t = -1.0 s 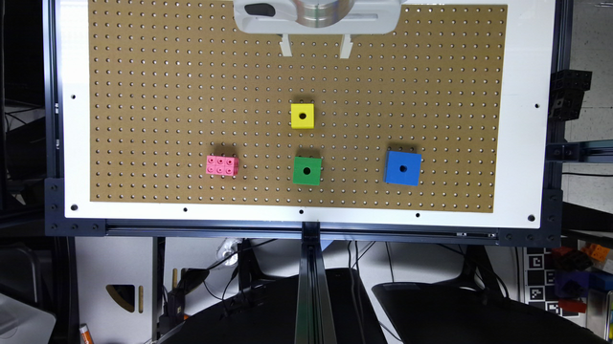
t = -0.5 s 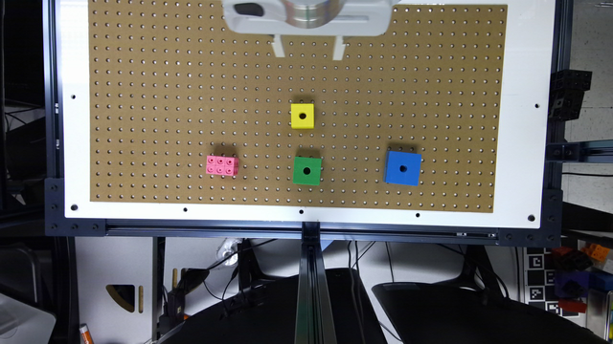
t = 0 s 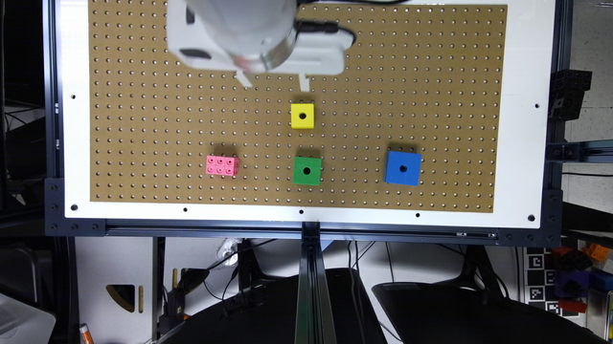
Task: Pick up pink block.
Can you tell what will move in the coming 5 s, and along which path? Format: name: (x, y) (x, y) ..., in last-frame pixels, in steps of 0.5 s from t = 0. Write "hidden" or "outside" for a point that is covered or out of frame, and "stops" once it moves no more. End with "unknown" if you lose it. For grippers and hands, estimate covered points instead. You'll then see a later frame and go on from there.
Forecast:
gripper: (275, 82) (250, 121) (208, 145) (189, 142) (198, 143) (213, 151) (210, 165) (219, 165) (220, 166) (221, 165) (216, 166)

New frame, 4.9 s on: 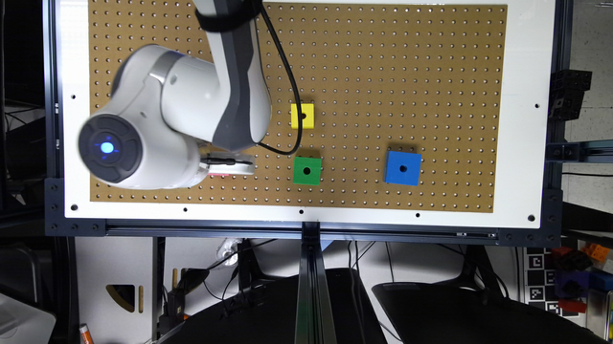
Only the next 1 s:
pink studded block: (218, 166) (202, 164) (187, 160)
gripper: (219, 166) (206, 164) (191, 161)

